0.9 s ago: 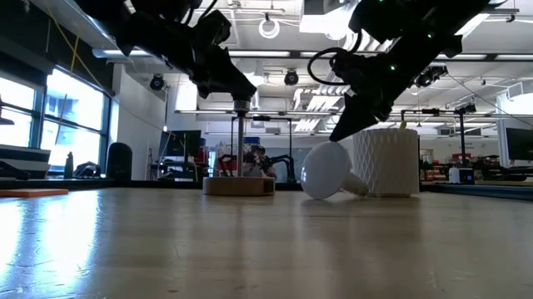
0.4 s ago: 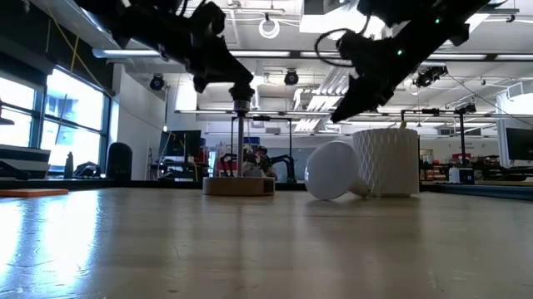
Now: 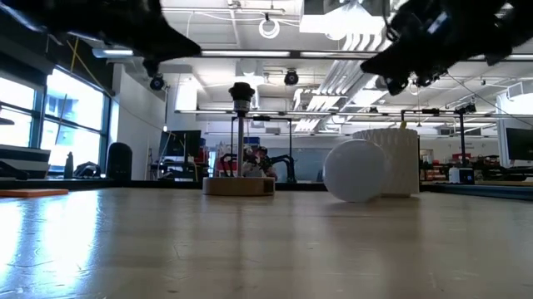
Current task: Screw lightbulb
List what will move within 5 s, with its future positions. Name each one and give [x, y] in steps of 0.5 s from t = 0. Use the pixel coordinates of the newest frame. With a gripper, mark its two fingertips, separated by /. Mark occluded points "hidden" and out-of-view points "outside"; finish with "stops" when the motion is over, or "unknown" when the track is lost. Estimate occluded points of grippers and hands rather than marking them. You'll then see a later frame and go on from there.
white lightbulb: [356, 171] [406, 172] [432, 174] [425, 173] [413, 173] [384, 172] [355, 170] [359, 171] [387, 171] [410, 172] [425, 173]
robot's left gripper: [205, 53]/[205, 53] [145, 27]/[145, 27] [133, 48]/[133, 48] [141, 52]/[141, 52] [144, 72]/[144, 72] stops
robot's right gripper: [359, 72]/[359, 72] [398, 69]/[398, 69] [410, 64]/[410, 64] [415, 59]/[415, 59] [404, 62]/[404, 62] [432, 89]/[432, 89] [450, 37]/[450, 37] [444, 49]/[444, 49] [438, 53]/[438, 53] [439, 40]/[439, 40] [420, 78]/[420, 78]

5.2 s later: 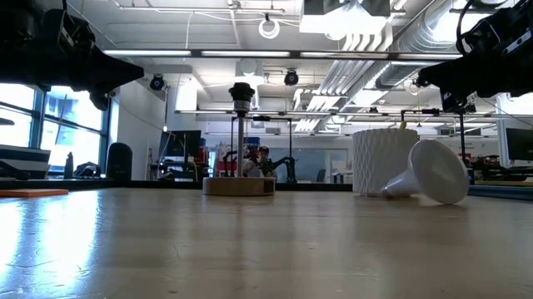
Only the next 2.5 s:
white lightbulb: [431, 174] [432, 174] [416, 173] [399, 172] [383, 171] [359, 170]
robot's left gripper: [145, 74]/[145, 74] [142, 64]/[142, 64] [111, 59]/[111, 59] stops

